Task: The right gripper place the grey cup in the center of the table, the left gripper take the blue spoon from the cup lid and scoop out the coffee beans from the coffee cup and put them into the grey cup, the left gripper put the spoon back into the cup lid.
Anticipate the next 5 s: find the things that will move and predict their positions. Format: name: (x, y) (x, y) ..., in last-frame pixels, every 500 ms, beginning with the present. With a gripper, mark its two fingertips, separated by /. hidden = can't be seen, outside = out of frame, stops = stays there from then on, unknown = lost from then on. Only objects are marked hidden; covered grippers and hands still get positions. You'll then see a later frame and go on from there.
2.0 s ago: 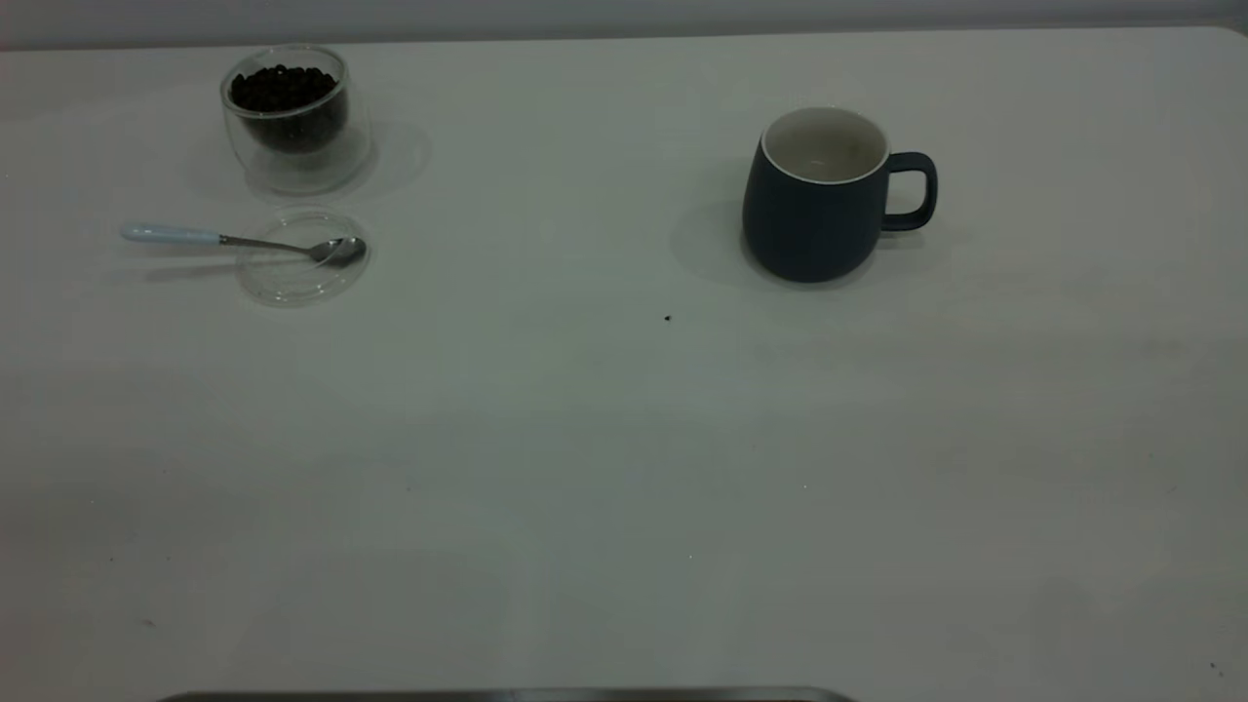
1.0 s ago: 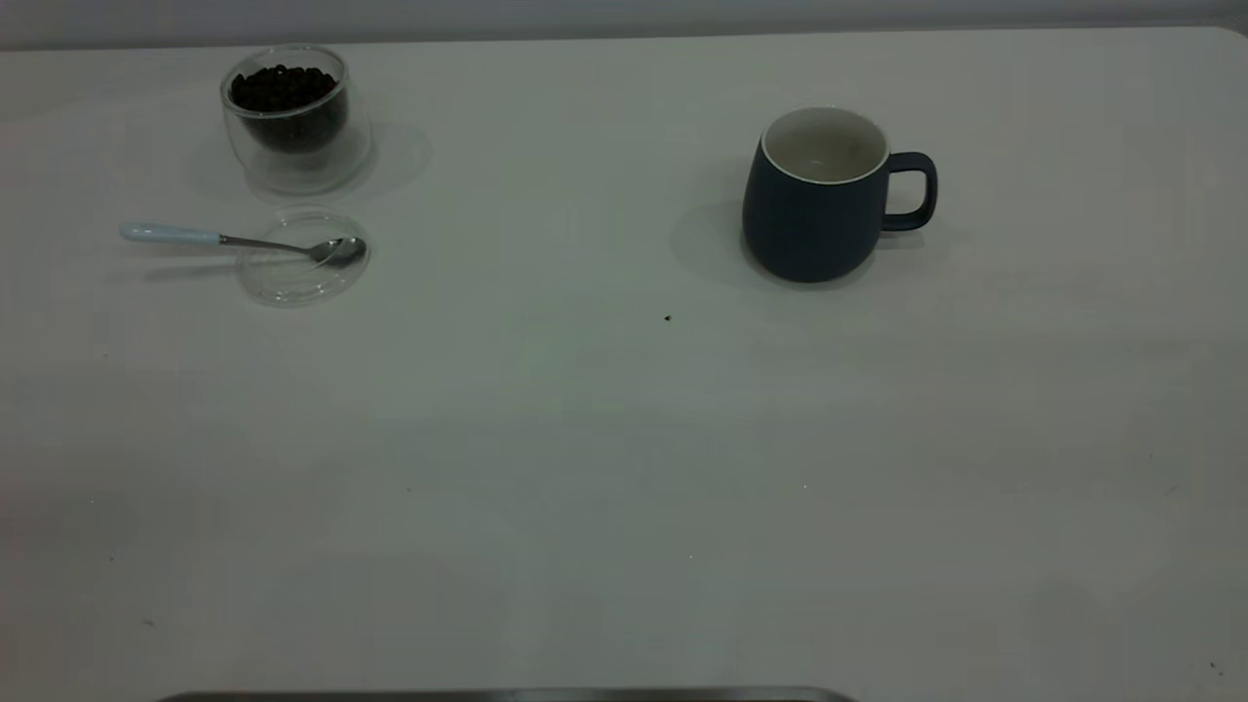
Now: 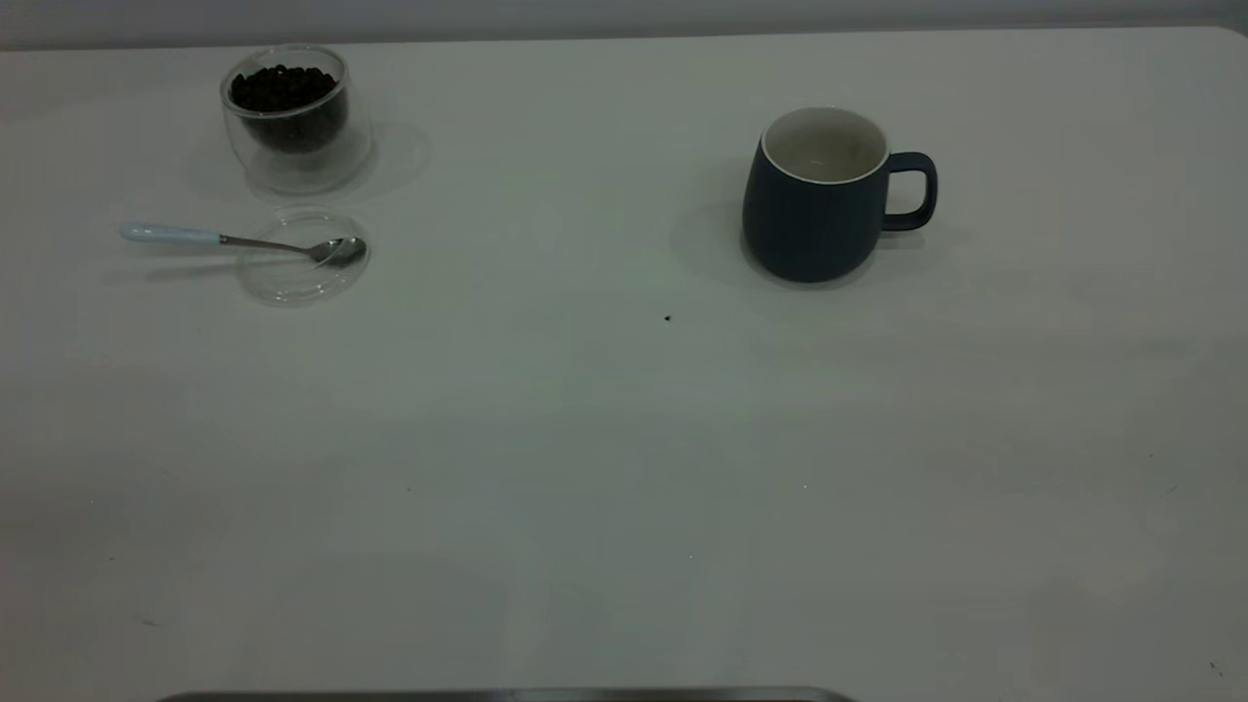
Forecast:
dark grey mug: (825, 195) (825, 195) (825, 195) (825, 195) (825, 195) (825, 195) (818, 196) (735, 206) (651, 217) (593, 213) (584, 211)
robot's right gripper: outside outside outside outside outside (912, 27)/(956, 43) (913, 110)/(954, 120) (858, 146)/(898, 155) (738, 170)/(781, 176) (662, 187)/(707, 191) (684, 216)/(724, 206)

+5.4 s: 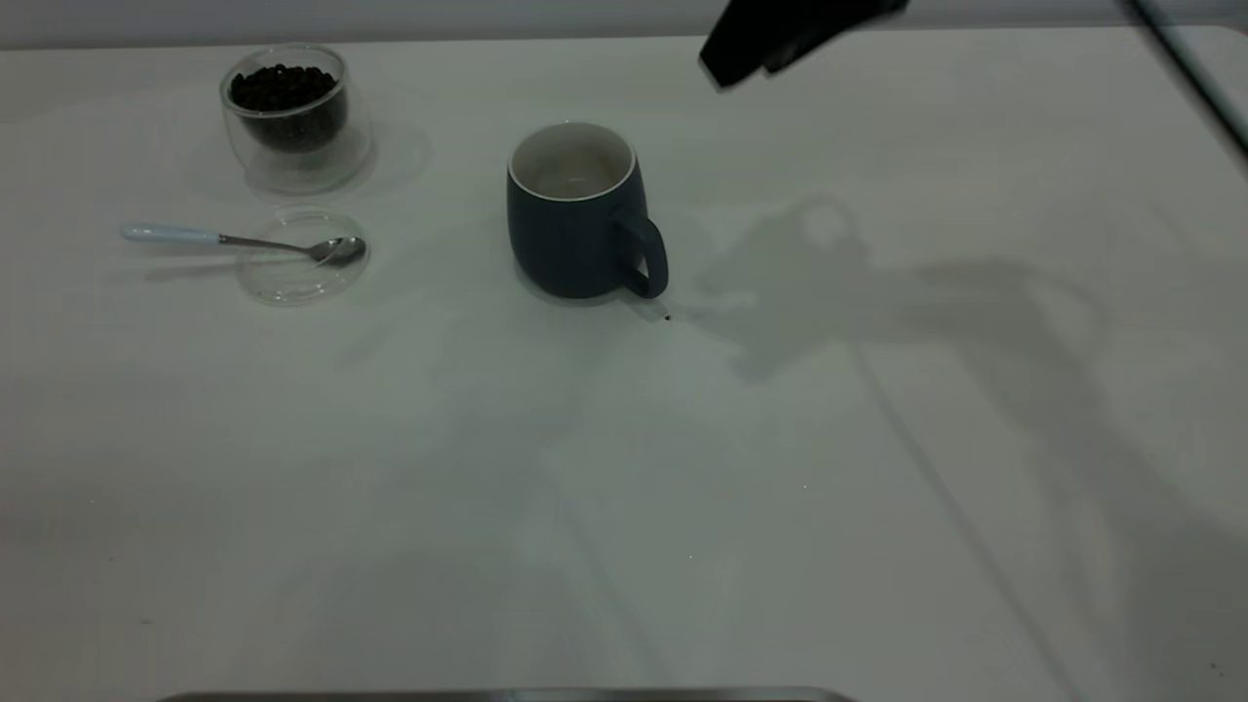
robot's right gripper: (729, 64)/(770, 57) outside outside outside outside outside outside outside stops

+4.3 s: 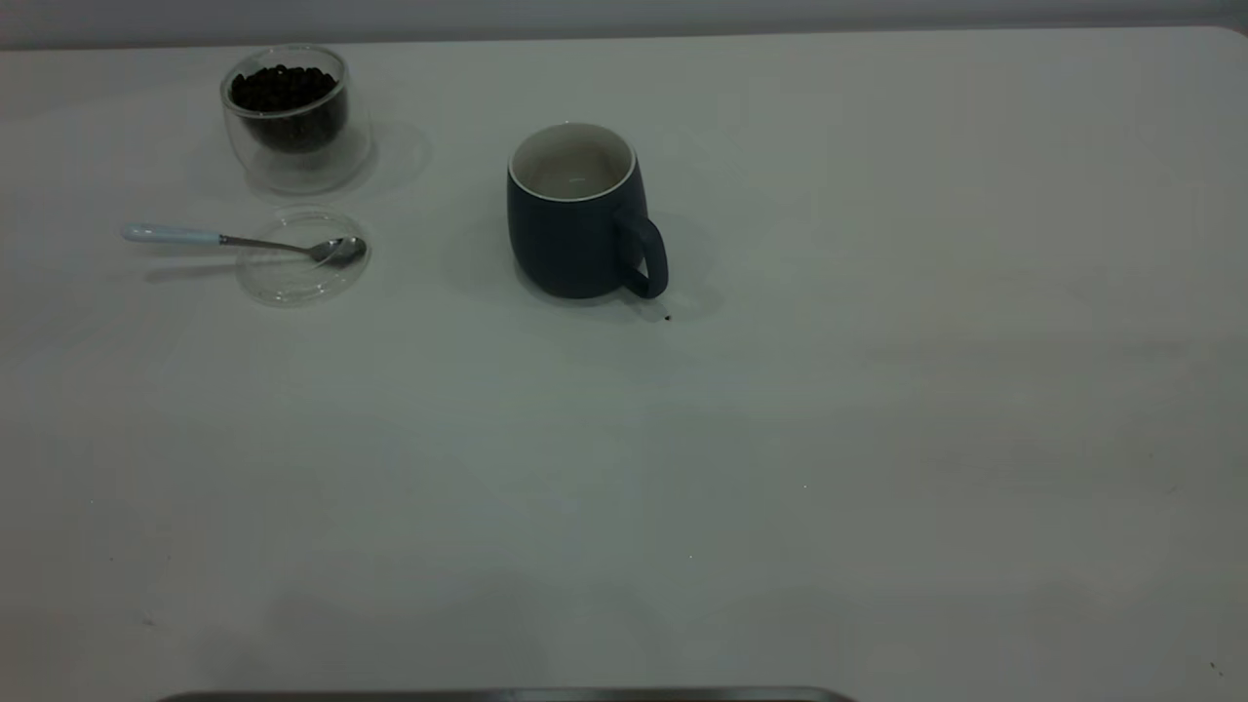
robot's left gripper: outside outside outside outside outside outside outside/(22, 158) (18, 185)/(75, 154) (96, 215)/(140, 182) (120, 237)/(158, 205) (156, 255)/(188, 222)

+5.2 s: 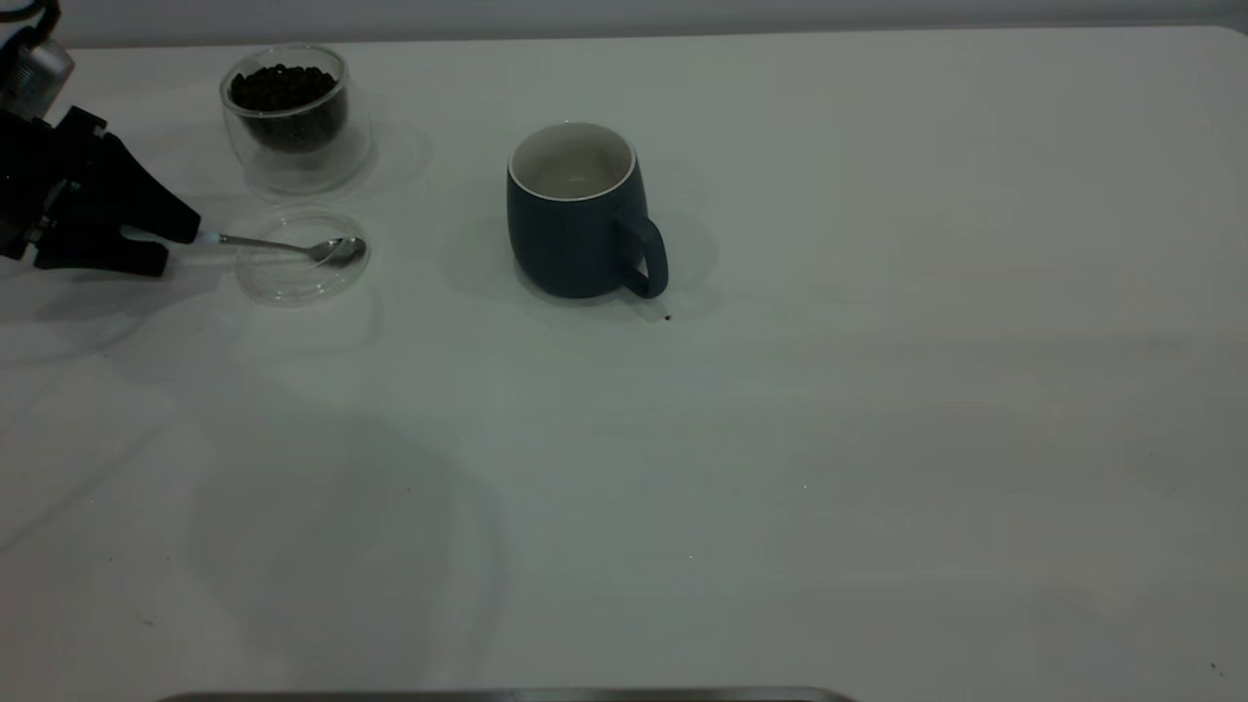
blue-handled spoon: (244, 242) (244, 242) (251, 231) (257, 225) (219, 170) (184, 112) (195, 99) (206, 86) (203, 84) (197, 84) (197, 72)
robot's left gripper: (163, 252)/(193, 217) (170, 243)/(193, 216) (174, 238)/(190, 220) (191, 218)/(196, 208) (143, 191)/(149, 181) (95, 54)/(99, 42) outside (144, 72)/(150, 60) (165, 83)/(171, 71) (139, 84)/(144, 71) (142, 61)/(145, 46)

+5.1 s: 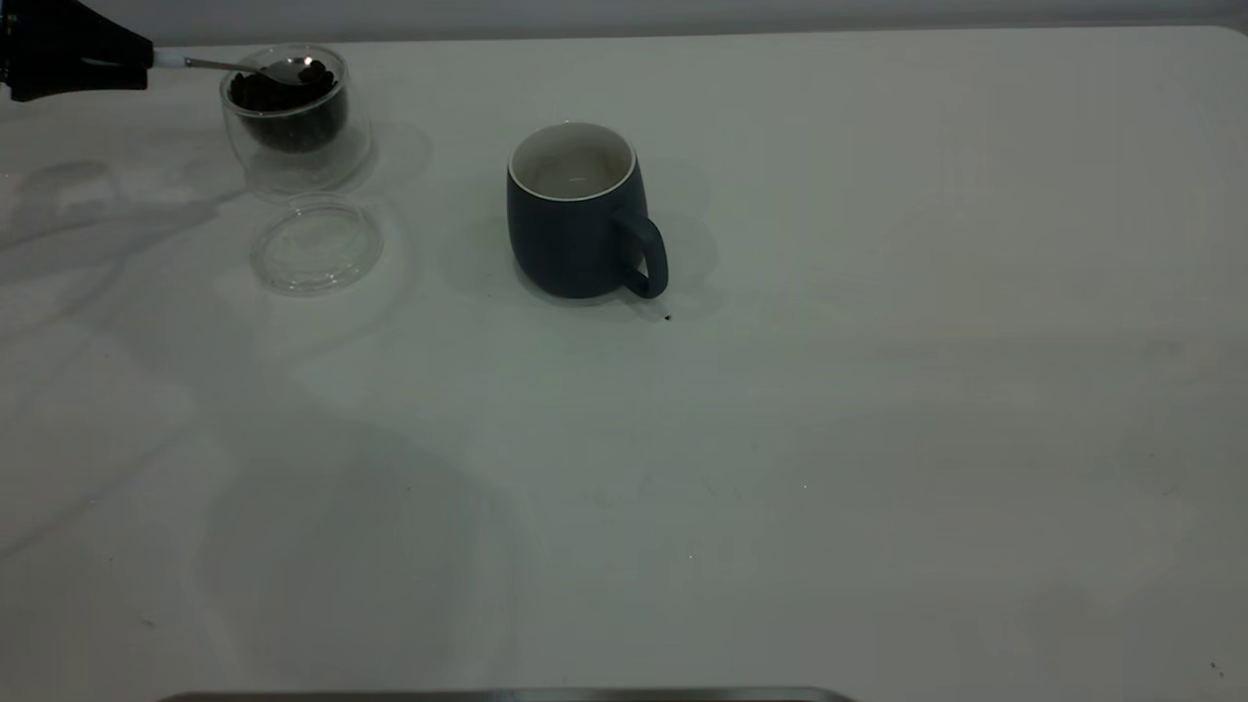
blue-handled spoon: (199, 64) (180, 64) (162, 67) (217, 95) (220, 101) (197, 87) (181, 77) (181, 76) (181, 79) (184, 82) (197, 71)
robot's left gripper: (141, 61)/(144, 46) (103, 59)/(105, 44) (97, 63)/(100, 48) (166, 101)/(170, 88) (176, 103)/(179, 88) (148, 96)/(150, 81) (119, 80)/(119, 64) (119, 79)/(119, 63) (119, 79)/(119, 62) (121, 94)/(121, 77) (143, 86)/(143, 69)

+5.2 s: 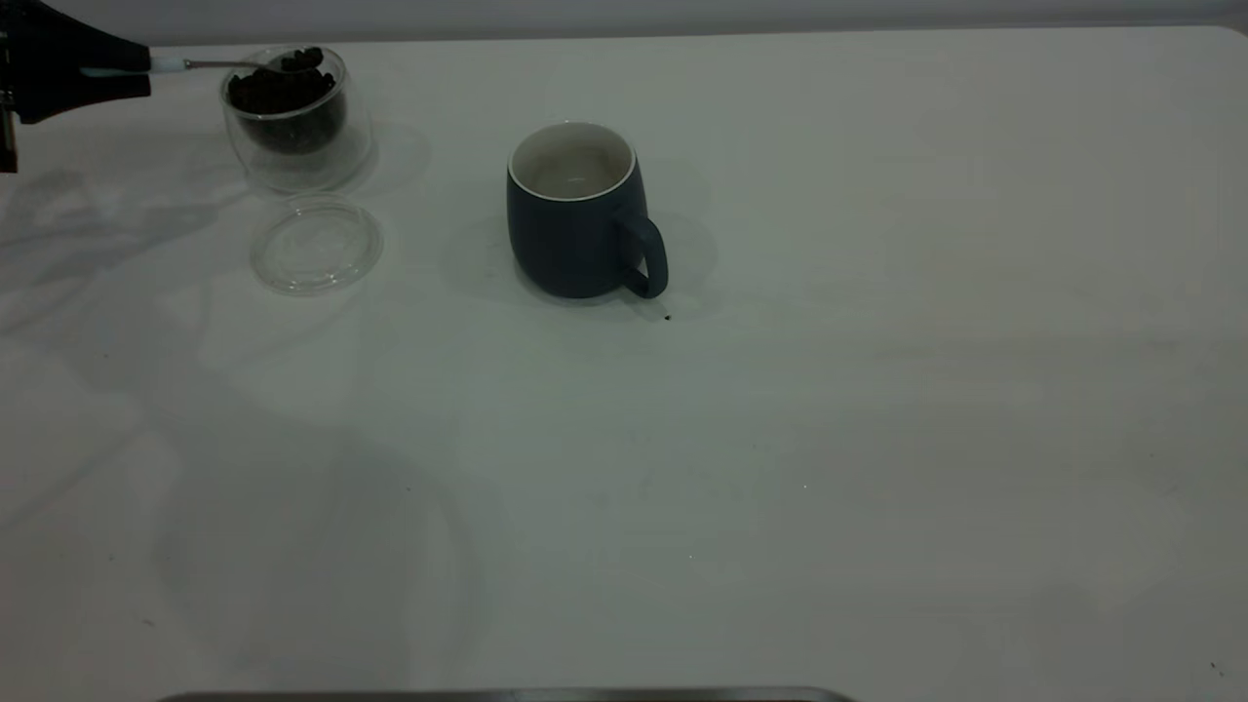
blue-handled spoon: (203, 66) (245, 45) (287, 23) (362, 41) (430, 61) (459, 99) (465, 131) (468, 124) (467, 99) (464, 76) hidden
robot's left gripper: (142, 70)/(142, 53) (144, 21)/(143, 3) (223, 23)/(224, 5) (322, 44)/(325, 27) (365, 51)/(368, 34) (406, 86)/(411, 70) (392, 124)/(397, 111) (397, 113)/(400, 105) (402, 102)/(403, 97) outside outside

